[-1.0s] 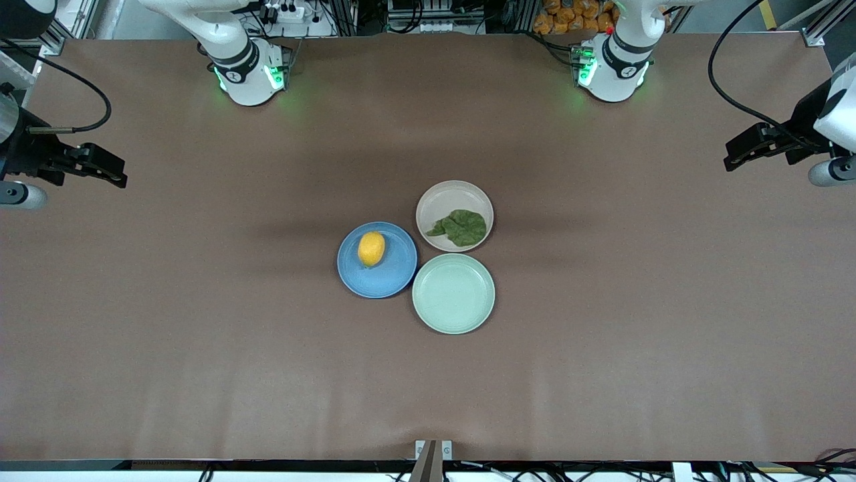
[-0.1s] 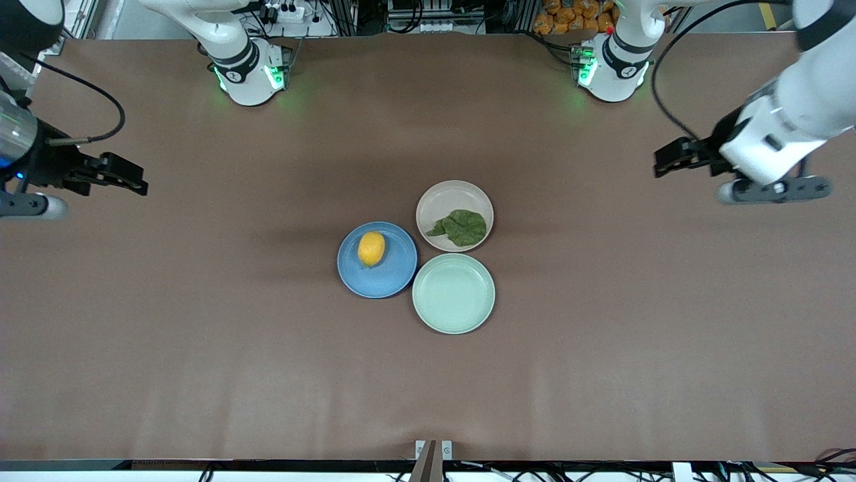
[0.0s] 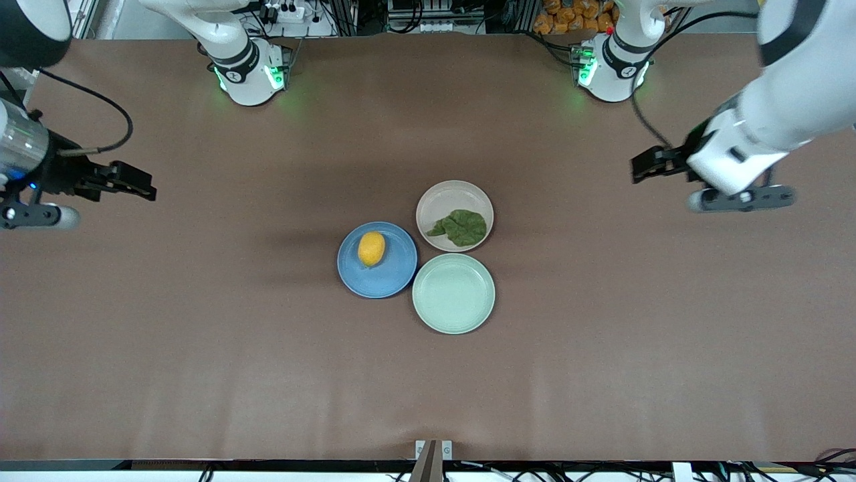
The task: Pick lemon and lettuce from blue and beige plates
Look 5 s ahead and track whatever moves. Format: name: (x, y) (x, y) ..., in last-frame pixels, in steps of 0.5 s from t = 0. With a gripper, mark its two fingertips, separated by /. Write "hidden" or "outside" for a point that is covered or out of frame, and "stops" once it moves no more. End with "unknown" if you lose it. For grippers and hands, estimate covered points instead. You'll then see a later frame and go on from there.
yellow lemon: (372, 248) (372, 248) (372, 248) (372, 248) (372, 248) (371, 248) (344, 256) (268, 266) (223, 266) (211, 263) (213, 264)
green lettuce leaf: (459, 228) (459, 228) (459, 228) hidden hidden hidden hidden (519, 276) (577, 292) (604, 300) (601, 304)
robot's left gripper: (638, 178)/(688, 176) (531, 199)/(573, 192) (456, 214)/(491, 202) (443, 230)/(474, 219) (440, 228)/(469, 218) (450, 226)/(460, 223) (455, 231)/(456, 231) (497, 252)/(499, 252) (578, 286)/(580, 285) (606, 293)/(608, 293) (602, 300)/(622, 296)
robot's right gripper: (100, 195)/(152, 194) (175, 235)/(221, 229) (284, 264)/(323, 267) (340, 255)/(375, 266) (352, 248)/(385, 258) (357, 246)/(380, 253) (344, 257)/(366, 264) (257, 272)/(281, 273) (205, 270)/(228, 268) (202, 266)/(224, 264) (190, 268)/(224, 264)

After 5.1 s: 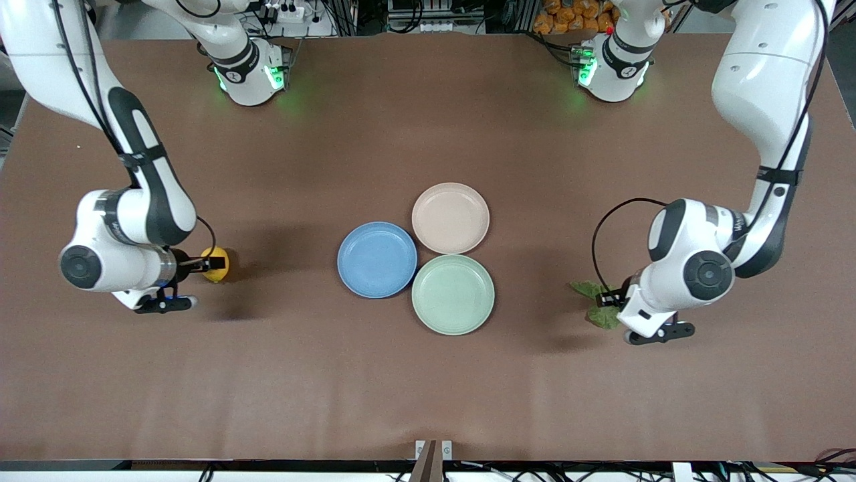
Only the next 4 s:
robot's left gripper: (604, 302)/(628, 298) (647, 305)/(689, 296) (675, 266)/(726, 254) (703, 229)/(757, 219) (724, 203)/(779, 196) (732, 188)/(787, 182) (727, 184)/(783, 181) stops
robot's right gripper: (187, 267)/(222, 264) (127, 268)/(169, 266) (67, 224)/(118, 222) (45, 208)/(102, 204) (61, 190)/(116, 184) (64, 186)/(119, 181) stops

